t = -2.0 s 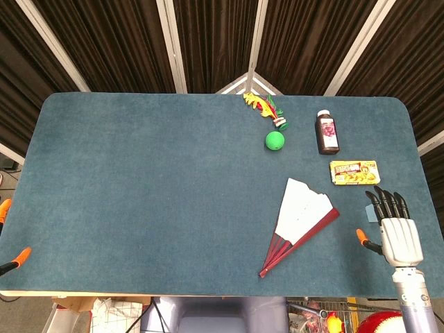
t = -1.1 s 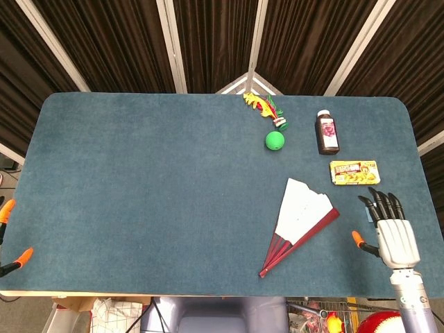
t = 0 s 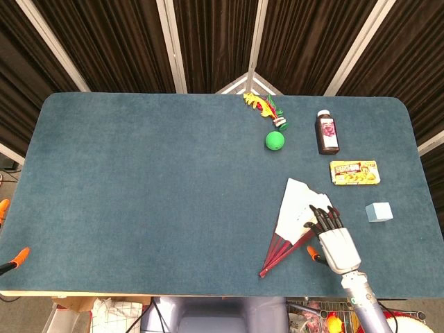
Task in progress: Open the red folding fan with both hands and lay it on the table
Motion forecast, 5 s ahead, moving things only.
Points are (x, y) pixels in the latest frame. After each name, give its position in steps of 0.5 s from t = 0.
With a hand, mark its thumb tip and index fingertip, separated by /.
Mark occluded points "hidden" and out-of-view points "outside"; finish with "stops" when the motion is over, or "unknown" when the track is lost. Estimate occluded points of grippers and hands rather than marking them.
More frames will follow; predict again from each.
red and white folding fan: (299, 221) (299, 221) (299, 221) (299, 219) (300, 215) (310, 207) (304, 198) (284, 181) (246, 186) (202, 211) (177, 231)
left robot hand: (28, 248)/(8, 200) (30, 247)/(10, 199) (33, 247)/(14, 199) (34, 248)/(16, 200) (34, 248)/(16, 200) (35, 248)/(19, 200) (47, 244)/(33, 196) (70, 232)/(59, 184) (99, 222)/(91, 174) (127, 224)/(121, 176) (149, 230)/(147, 187)
right robot hand: (308, 246)/(305, 225) (302, 248)/(299, 230) (300, 244)/(298, 230) (300, 242)/(299, 232) (301, 237)/(300, 228) (304, 225)/(304, 218) (296, 210)/(297, 204) (276, 194)/(276, 186) (238, 197)/(237, 187) (194, 223)/(191, 213) (170, 243)/(166, 233)

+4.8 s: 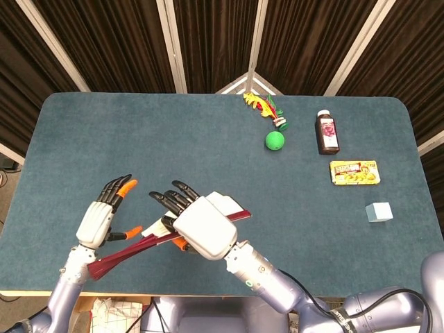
red and white folding fan: (180, 228) (173, 234) (176, 234) (181, 232) (190, 221) (199, 205) (206, 185) (212, 180) (213, 181) (212, 184) (213, 185)
left robot hand: (142, 227)/(137, 181) (160, 234)/(164, 196) (165, 231)/(172, 206) (166, 226)/(174, 208) (158, 222)/(164, 204) (140, 212)/(144, 197) (119, 200)/(121, 189) (113, 198)/(116, 189) (110, 198)/(113, 190) (108, 197)/(112, 190) (108, 197)/(115, 181)
right robot hand: (173, 239)/(169, 230) (165, 249)/(161, 239) (170, 249)/(165, 239) (178, 244)/(174, 234) (196, 229)/(194, 220) (222, 211)/(221, 201) (248, 194)/(248, 186) (260, 189)/(260, 181) (263, 190)/(264, 183) (263, 193)/(264, 186) (267, 194)/(269, 188)

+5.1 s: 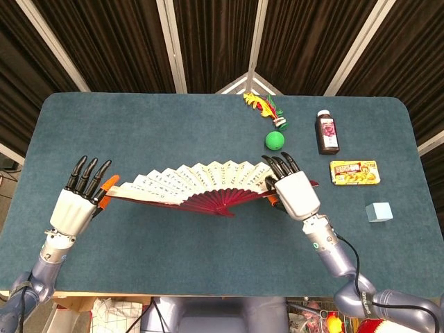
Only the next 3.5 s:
red and white folding fan: (212, 187) (238, 193) (256, 189) (272, 187) (262, 189) (257, 190) stops
left robot hand: (110, 197)/(118, 176) (110, 204)/(117, 180) (106, 212)/(112, 186) (111, 220)/(117, 194) (117, 224)/(123, 197) (117, 224)/(123, 197) (83, 221)/(76, 187) (35, 241)/(24, 198)
right robot hand: (268, 196)/(269, 189) (286, 198)/(275, 166) (309, 189)/(298, 156) (325, 186)/(313, 153) (319, 156)/(308, 121) (314, 139)/(307, 101) (317, 209)/(319, 173) (371, 228)/(382, 189)

